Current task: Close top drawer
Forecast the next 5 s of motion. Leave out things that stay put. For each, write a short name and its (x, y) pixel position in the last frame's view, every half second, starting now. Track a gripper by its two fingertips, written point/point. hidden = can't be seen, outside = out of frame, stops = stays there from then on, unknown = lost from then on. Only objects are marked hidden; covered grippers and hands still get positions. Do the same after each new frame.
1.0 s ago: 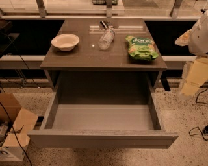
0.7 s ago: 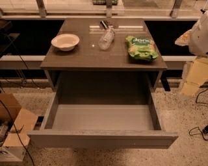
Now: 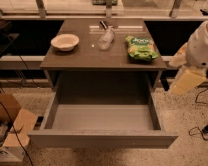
grey top drawer: (103, 110) (103, 110) (103, 110) (103, 110) (103, 110) (103, 110) (103, 105) (103, 100) (103, 99) (103, 96) (103, 93)
robot gripper with tan fingers: (170, 63)/(171, 93) (156, 94)/(157, 105) (144, 123)/(144, 129) (143, 128)/(141, 134) (138, 136)/(136, 142) (134, 143)/(133, 148) (132, 140)/(130, 145) (129, 134)/(128, 139) (123, 124)/(121, 128) (122, 122)/(121, 126) (119, 116)/(118, 120)

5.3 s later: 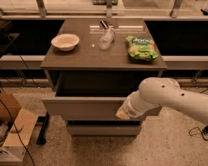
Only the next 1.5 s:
grey top drawer: (103, 90) (103, 88) (103, 86) (103, 85)
robot gripper with tan fingers: (118, 112)/(117, 115) (116, 107)/(115, 110) (114, 101)/(113, 104) (113, 98)/(112, 100)

